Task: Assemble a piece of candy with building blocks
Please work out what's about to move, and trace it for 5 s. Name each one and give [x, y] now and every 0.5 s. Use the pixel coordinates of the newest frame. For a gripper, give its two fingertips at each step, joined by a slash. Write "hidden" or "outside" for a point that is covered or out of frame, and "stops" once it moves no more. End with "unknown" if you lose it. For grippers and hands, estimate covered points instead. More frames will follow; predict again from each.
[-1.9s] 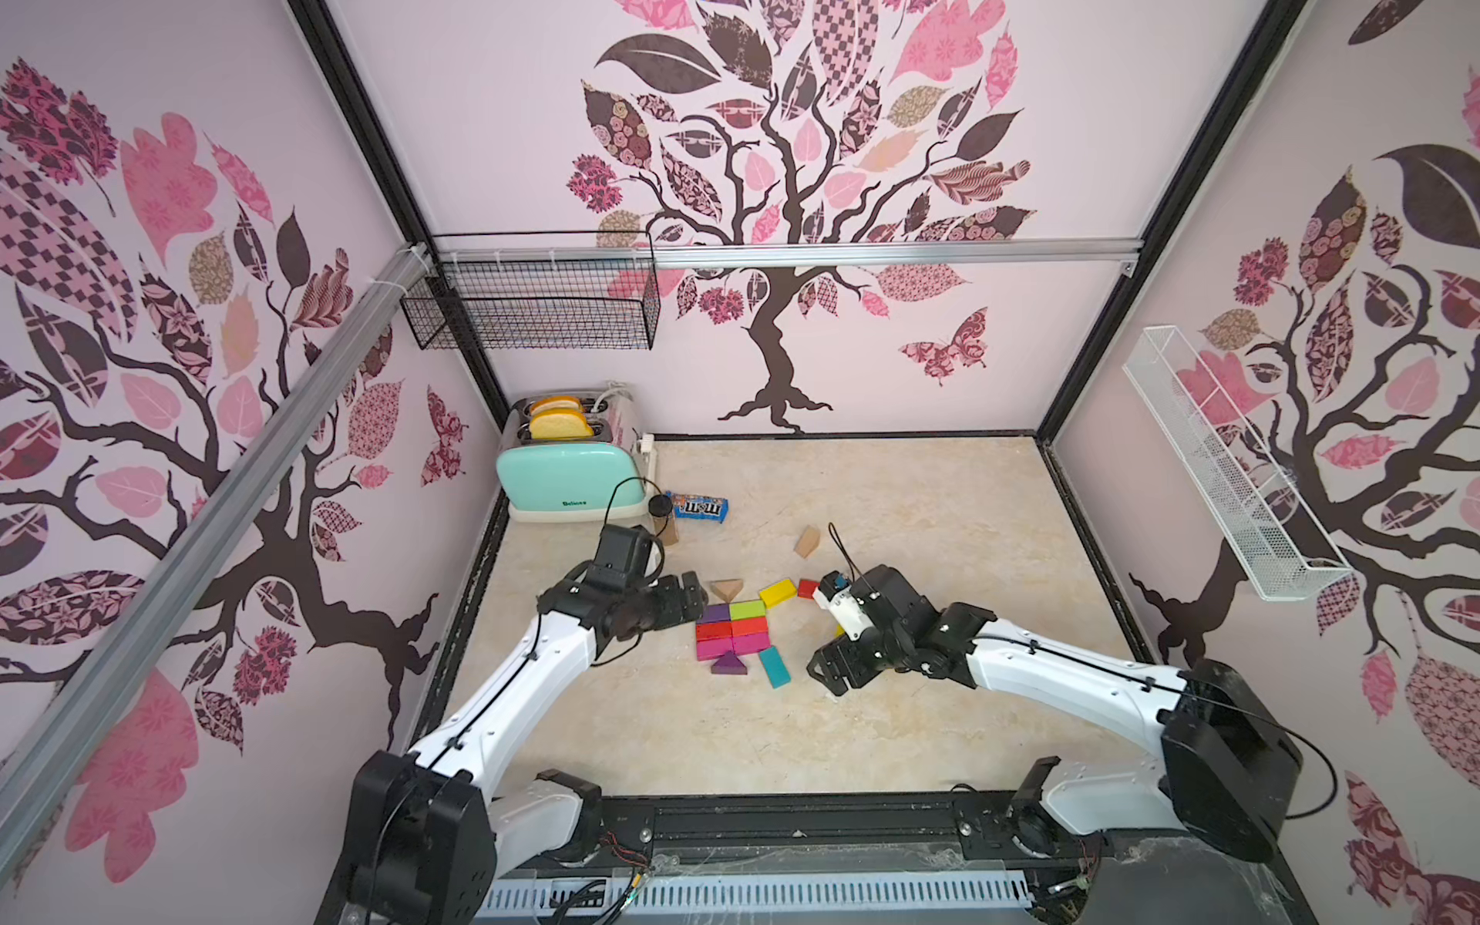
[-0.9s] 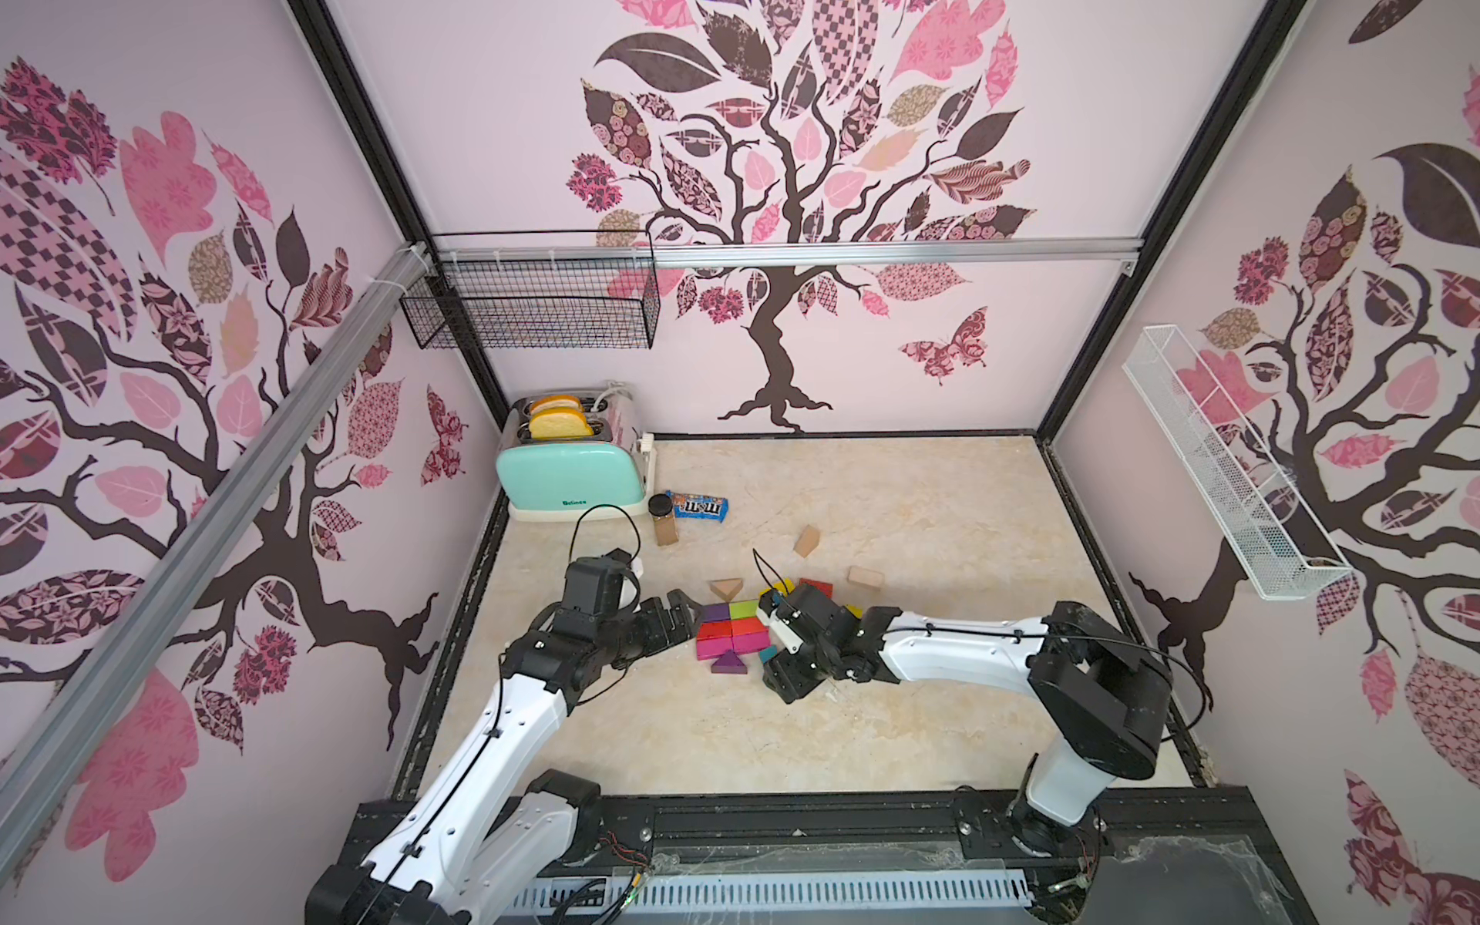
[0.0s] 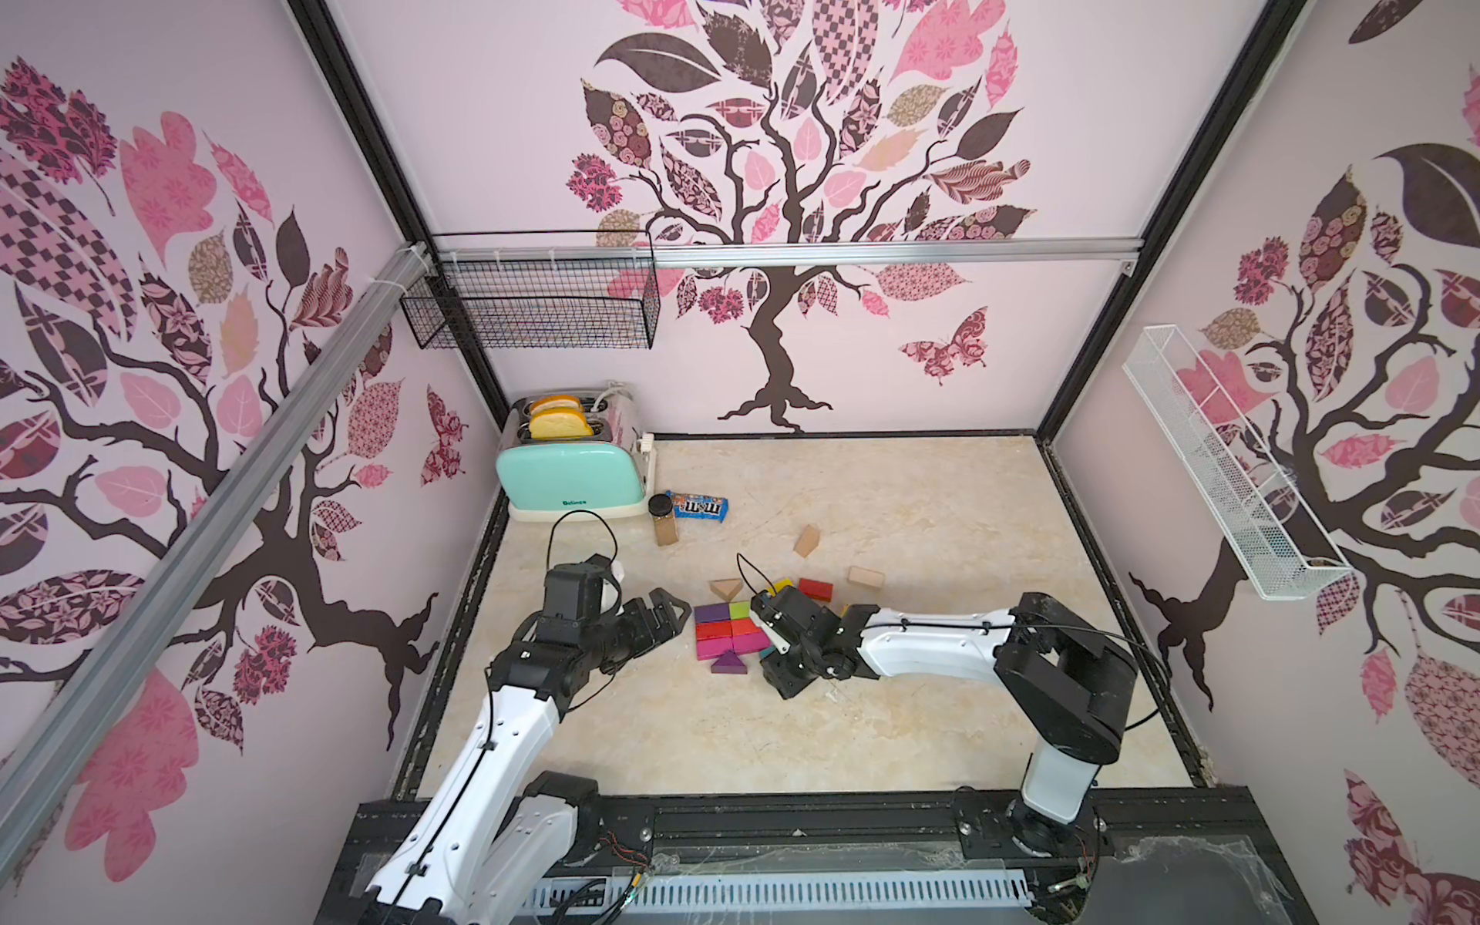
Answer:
robot's left gripper: [646, 637]/[690, 610] [647, 633]/[689, 607] [649, 632]/[690, 606] [653, 634]/[694, 607] [660, 610]/[703, 587] [736, 559]/[782, 550] [789, 560]/[830, 555] [806, 572]/[845, 566] [814, 589]/[853, 586] [804, 590]/[844, 588] [777, 549]/[814, 555]
robot's right gripper: [766, 678]/[789, 660] [774, 675]/[787, 665] [810, 688]/[822, 676] [810, 664]/[819, 650] [821, 660]/[838, 634] [869, 622]/[899, 612] [832, 691]/[856, 687] [797, 687]/[821, 684] [803, 666]/[827, 664] [811, 662]/[836, 658] [854, 652]/[885, 644]

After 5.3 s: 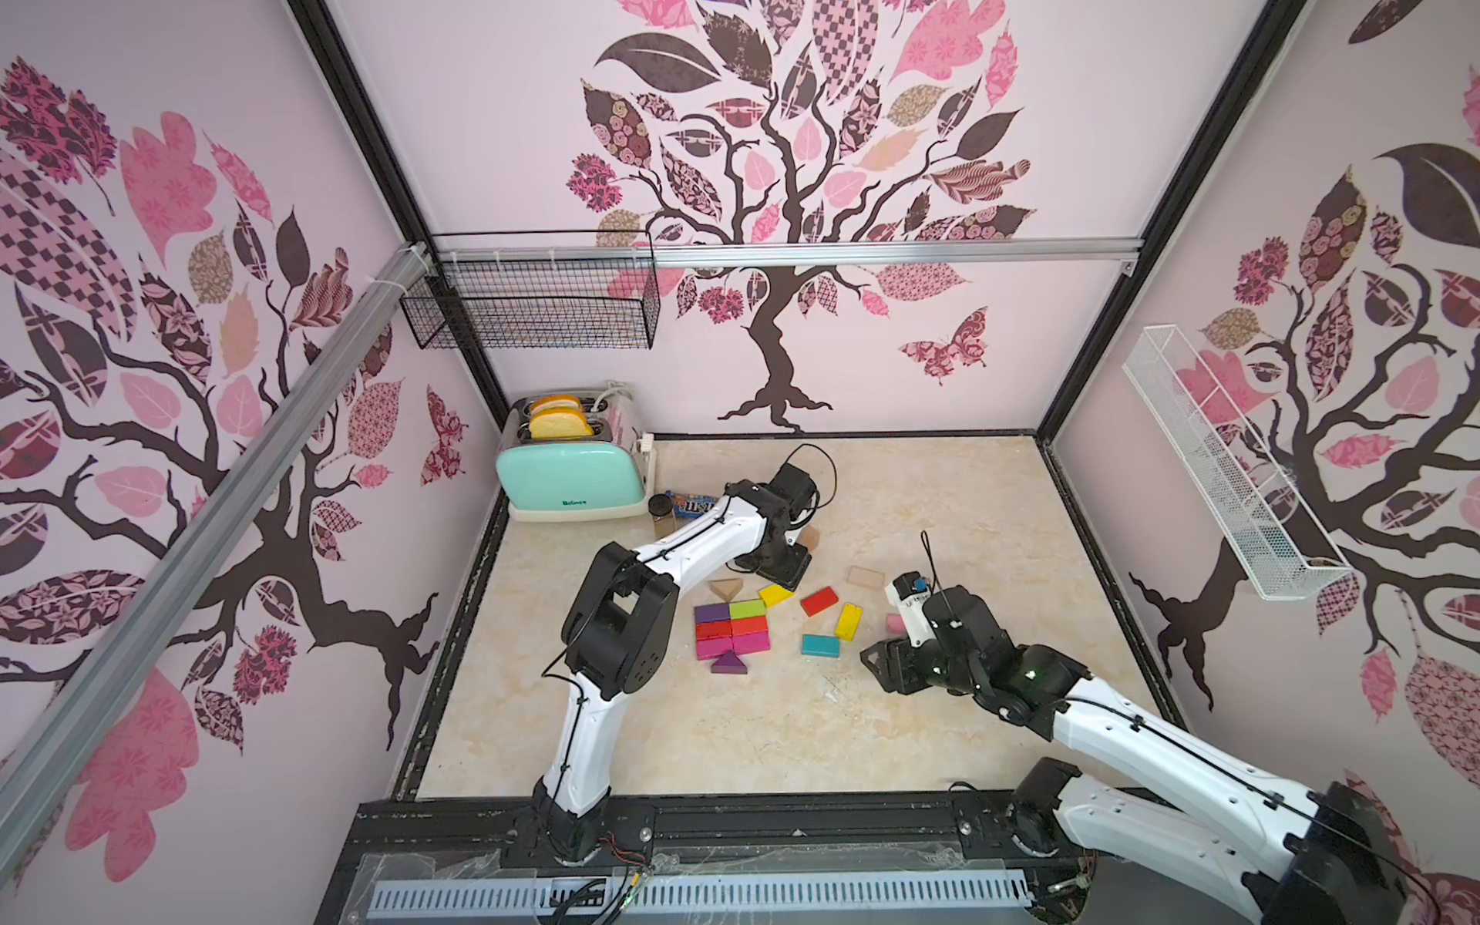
yellow rectangular block: [777, 592] [775, 592] [784, 580] hidden hidden hidden hidden [832, 610] [835, 612] [849, 622] [848, 622]
red rectangular block: [819, 601] [819, 601] [819, 601] [819, 601] [826, 613] [832, 620] [839, 627] [839, 627] [842, 629] [856, 643] [857, 643]
yellow rectangular block: [849, 620] [849, 620] [849, 620] [849, 620] [849, 622] [853, 627] [863, 636] [863, 636] [864, 638] [877, 650] [877, 651]
robot's left gripper: [760, 565]/[792, 580] [761, 583]/[780, 595] [783, 572]/[794, 580] [799, 576]/[809, 586] [803, 595]/[811, 608] [813, 598]/[820, 611] [821, 605]/[828, 618] [819, 602]/[828, 613] [827, 605]/[836, 616] [842, 612]/[851, 624] [829, 590]/[861, 616]
robot's right gripper: [861, 656]/[892, 647] [868, 654]/[899, 644] [879, 635]/[912, 628] [880, 628]/[912, 621] [890, 619]/[921, 614] [892, 618]/[923, 613] [898, 615]/[929, 611] [900, 618]/[932, 615] [901, 617]/[933, 615] stops

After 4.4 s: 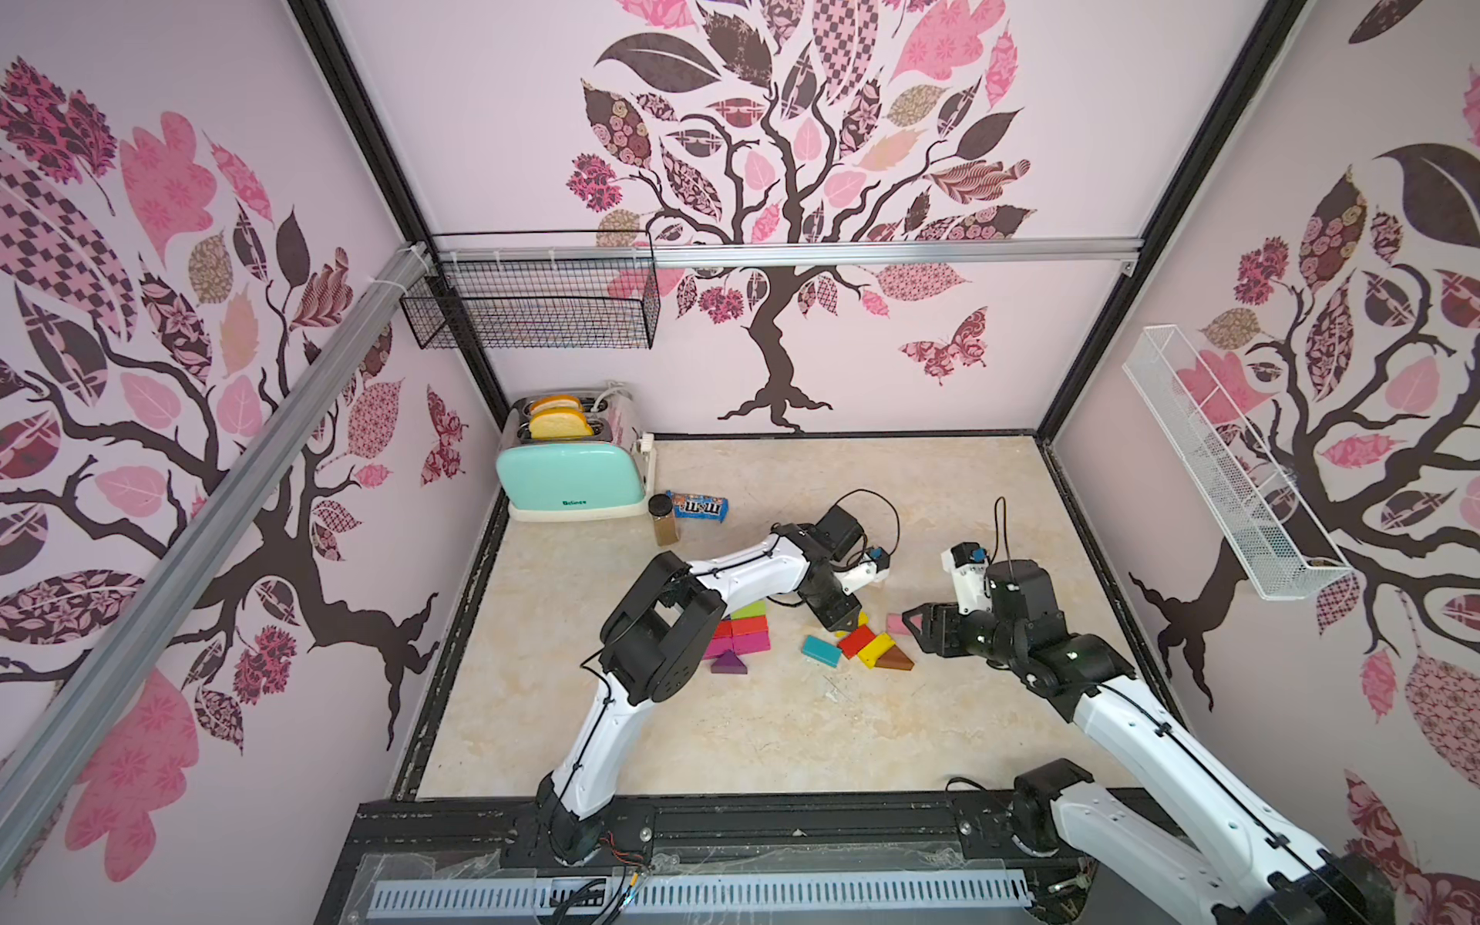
robot's left gripper: [841, 614]/[850, 625] [830, 600]/[856, 624] [842, 535]/[886, 553] [836, 560]/[879, 575] [847, 565]/[890, 578] [865, 567]/[908, 584] [854, 573]/[892, 590] [852, 573]/[881, 586] [804, 560]/[834, 569] [789, 589]/[820, 597] [792, 599]/[823, 607]

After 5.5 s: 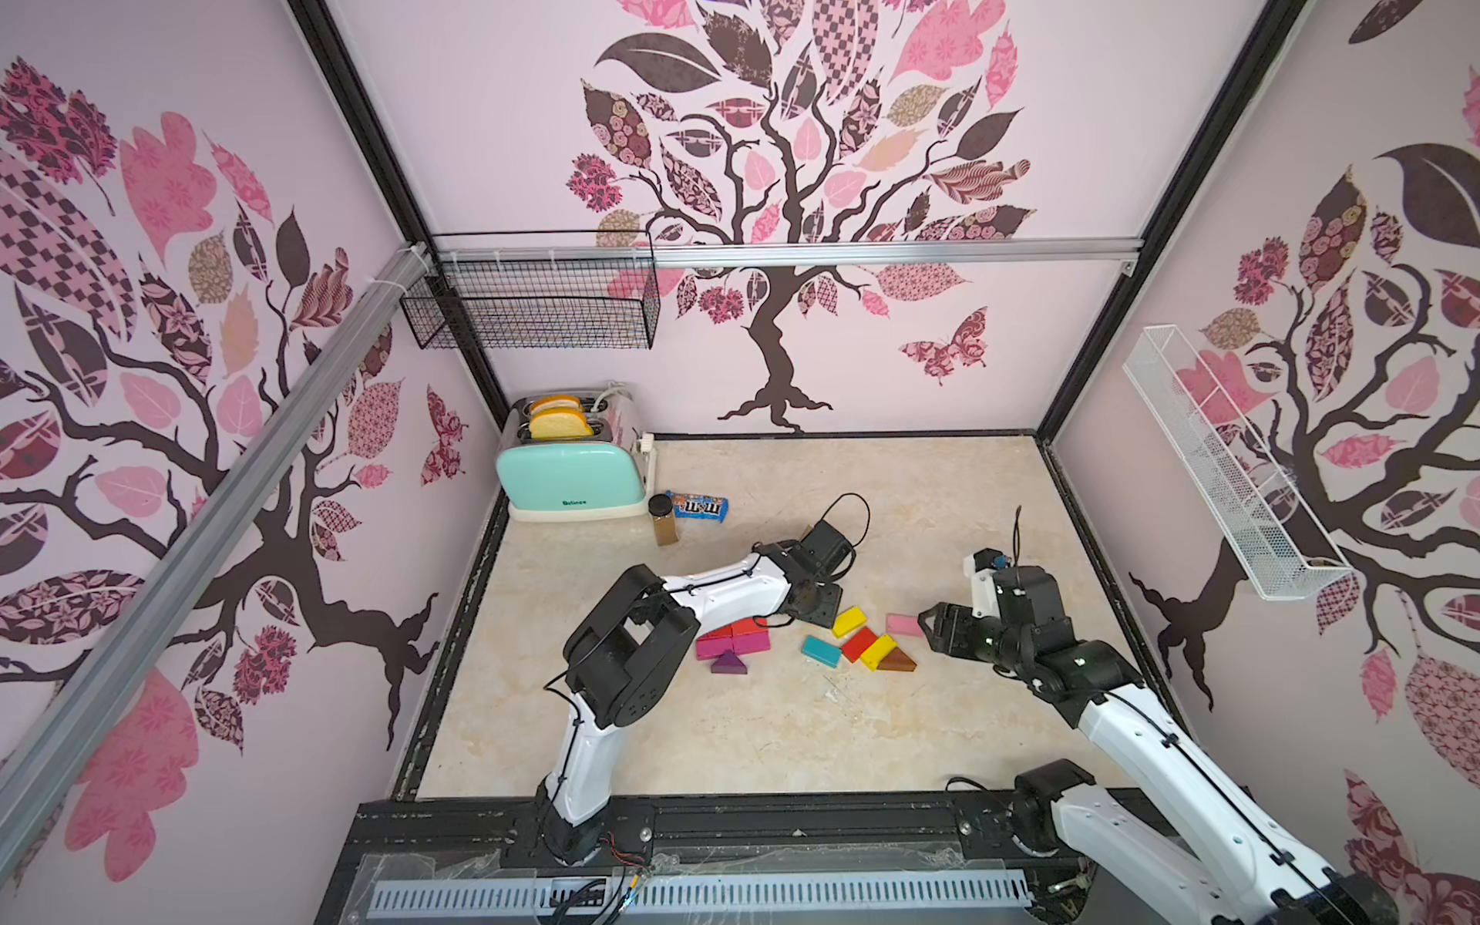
light pink rectangular block: [904, 624] [904, 624] [904, 624] [904, 624] [904, 624] [904, 624] [904, 624] [904, 624] [897, 610] [853, 564] [821, 580]
robot's left gripper: [798, 600]/[829, 609] [796, 610]/[827, 620] [796, 616]/[827, 625] [796, 615]/[832, 626] [795, 607]/[836, 618] [784, 606]/[830, 617] [785, 605]/[833, 616] [784, 605]/[831, 615] [780, 606]/[826, 616] [766, 606]/[814, 615] [761, 613]/[808, 622]
robot's right gripper: [919, 618]/[952, 624] [913, 622]/[946, 628] [905, 624]/[937, 629] [898, 612]/[929, 619] [899, 609]/[931, 616] [893, 608]/[926, 616] [885, 618]/[924, 627] [887, 616]/[918, 622] [881, 607]/[912, 612] [838, 562]/[866, 567] [805, 578]/[834, 581]

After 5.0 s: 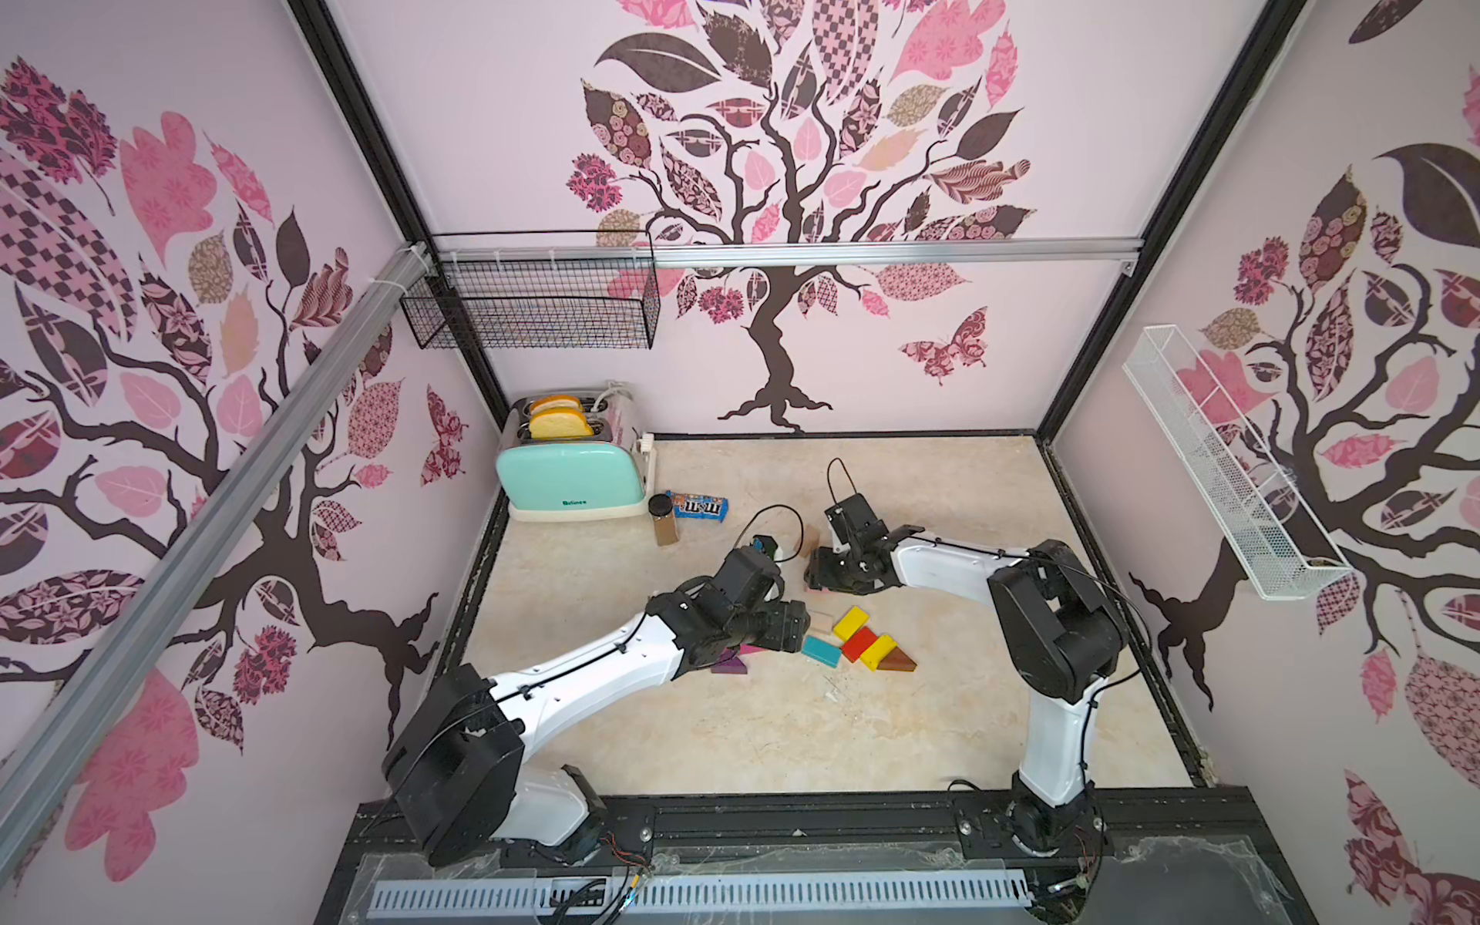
light pink rectangular block: [821, 580] hidden hidden [814, 604] [814, 604] [814, 604] hidden hidden [814, 610] stops
robot's left gripper: [761, 613]/[808, 622] [758, 611]/[806, 620] [753, 610]/[806, 618] [756, 622]/[810, 632] [775, 666]/[826, 675] [824, 683]/[873, 689] [828, 666]/[873, 666] [828, 660]/[873, 659] [805, 671]/[849, 673] [771, 660]/[816, 664] [770, 662]/[814, 666]
robot's right gripper: [805, 578]/[834, 581] [799, 596]/[828, 598] [804, 609]/[834, 610] [793, 587]/[828, 583] [805, 566]/[833, 562] [814, 583]/[832, 577] [827, 597]/[842, 590] [831, 599]/[849, 591] [852, 586]/[876, 579] [871, 645]/[890, 639] [877, 659]/[895, 655]

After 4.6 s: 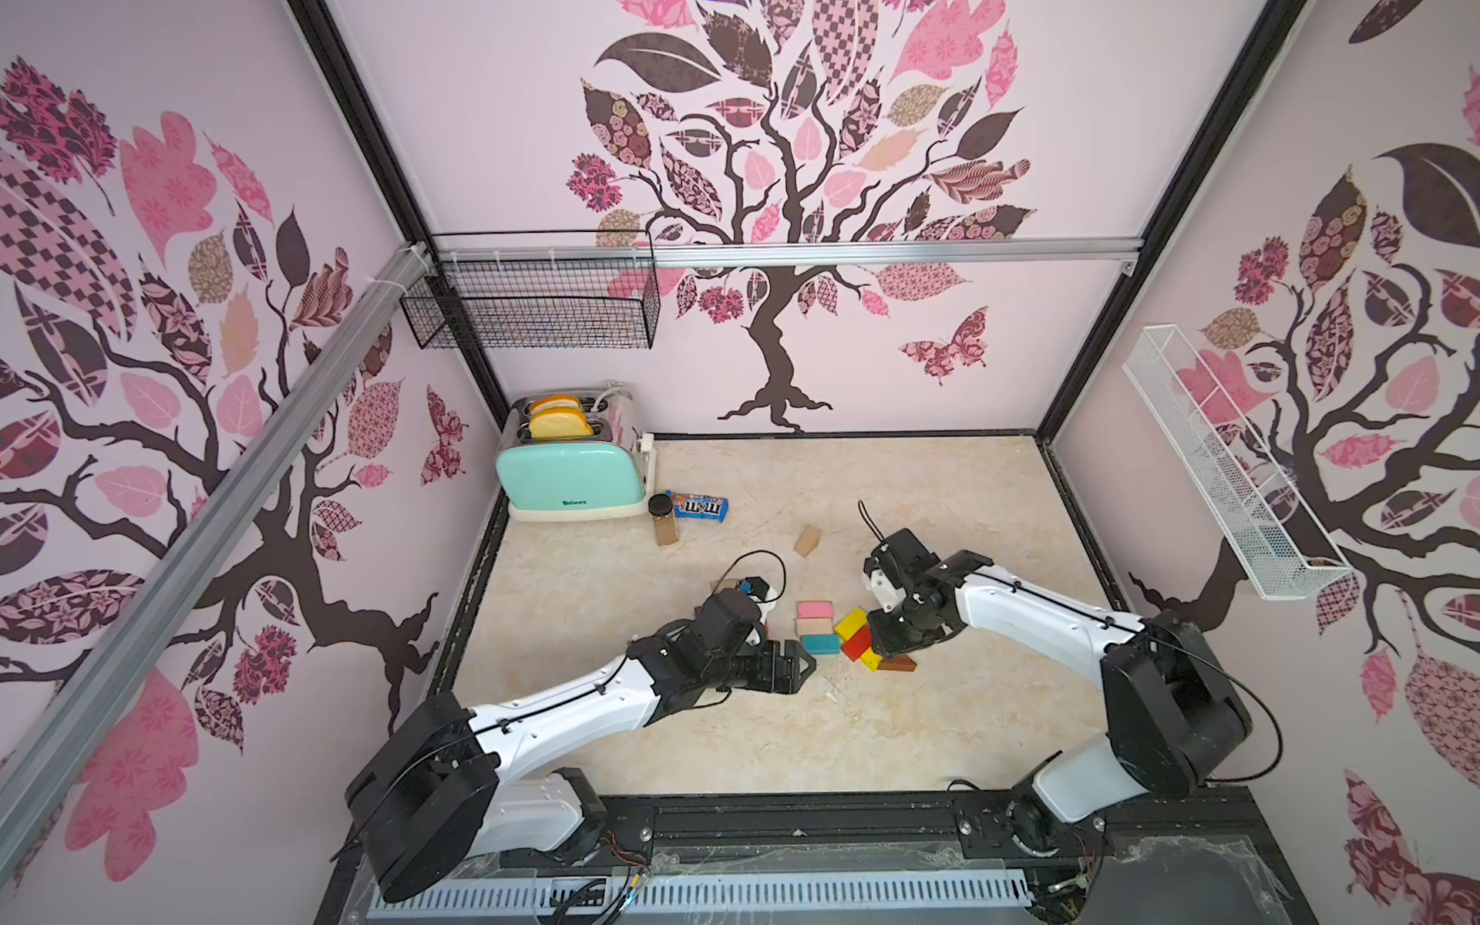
robot's left gripper: [770, 663]/[814, 667] [770, 661]/[814, 666] [769, 659]/[812, 663] [764, 650]/[807, 653] [764, 643]/[806, 645] [763, 642]/[805, 644] [762, 642]/[804, 644] [762, 642]/[804, 644] [759, 645]/[801, 646] [773, 622]/[815, 618] [811, 602]/[846, 595]
robot's right gripper: [873, 649]/[892, 644] [876, 661]/[893, 657] [870, 659]/[890, 654] [867, 654]/[886, 649] [884, 668]/[903, 663] [885, 676]/[900, 672] [871, 673]/[883, 670] [848, 666]/[859, 664] [840, 660]/[854, 658] [860, 626]/[880, 623] [887, 634]/[907, 632]

